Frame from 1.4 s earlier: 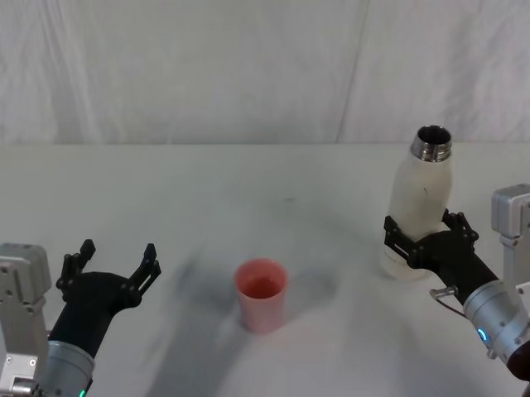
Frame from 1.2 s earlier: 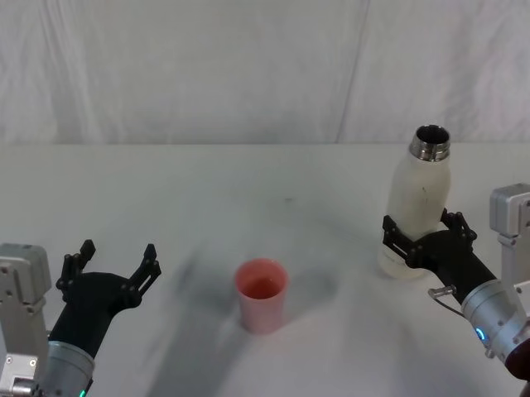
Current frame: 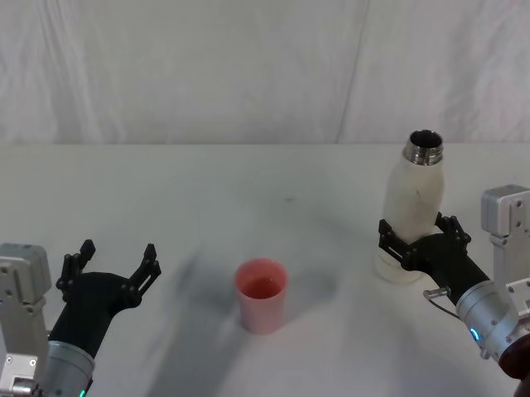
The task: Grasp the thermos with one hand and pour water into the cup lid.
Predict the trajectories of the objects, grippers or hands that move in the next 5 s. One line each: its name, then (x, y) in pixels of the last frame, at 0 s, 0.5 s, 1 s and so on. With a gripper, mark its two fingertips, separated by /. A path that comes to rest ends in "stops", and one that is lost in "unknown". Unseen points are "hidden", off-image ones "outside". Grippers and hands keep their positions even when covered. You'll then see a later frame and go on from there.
robot's right gripper: (382, 222)/(428, 212) (381, 223)/(426, 213) (381, 223)/(427, 213) (381, 223)/(427, 213) (380, 223)/(428, 213) (380, 224)/(428, 213) (382, 224)/(430, 214) (387, 233)/(434, 223) (399, 250)/(446, 240) (423, 256)/(472, 249) (432, 256)/(483, 250)

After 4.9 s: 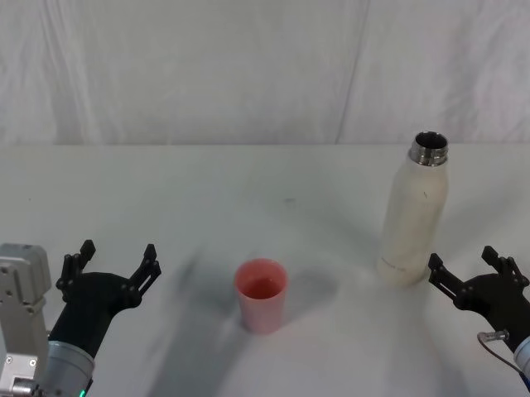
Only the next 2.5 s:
robot's right gripper: (432, 256)/(483, 251) (434, 250)/(488, 246) (410, 259)/(463, 252) stops

